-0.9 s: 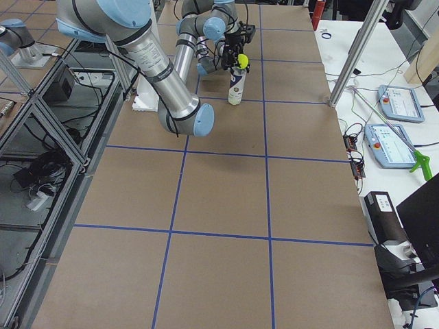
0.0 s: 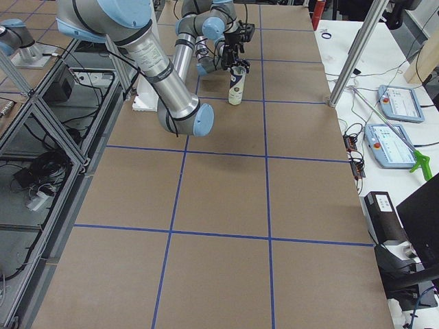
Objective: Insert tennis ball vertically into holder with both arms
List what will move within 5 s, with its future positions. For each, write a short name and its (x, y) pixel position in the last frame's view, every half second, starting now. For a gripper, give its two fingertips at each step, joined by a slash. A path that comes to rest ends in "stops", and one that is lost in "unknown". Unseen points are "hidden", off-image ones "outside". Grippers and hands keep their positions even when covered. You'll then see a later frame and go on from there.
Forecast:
robot's left gripper: (247, 73)/(233, 75) (247, 73)/(233, 75) (246, 70)/(232, 71) (249, 62)/(233, 63) (261, 52)/(247, 54) (276, 39)/(264, 45) (289, 16)/(280, 24) outside outside outside outside
robot's right gripper: (242, 54)/(237, 67) (242, 52)/(237, 65) (254, 58)/(251, 71) (272, 80)/(272, 93) (287, 119)/(290, 136) (287, 150)/(290, 169) (283, 160)/(286, 179) (273, 189)/(278, 211) (253, 213)/(258, 237) (247, 220)/(250, 244) (247, 221)/(250, 245)

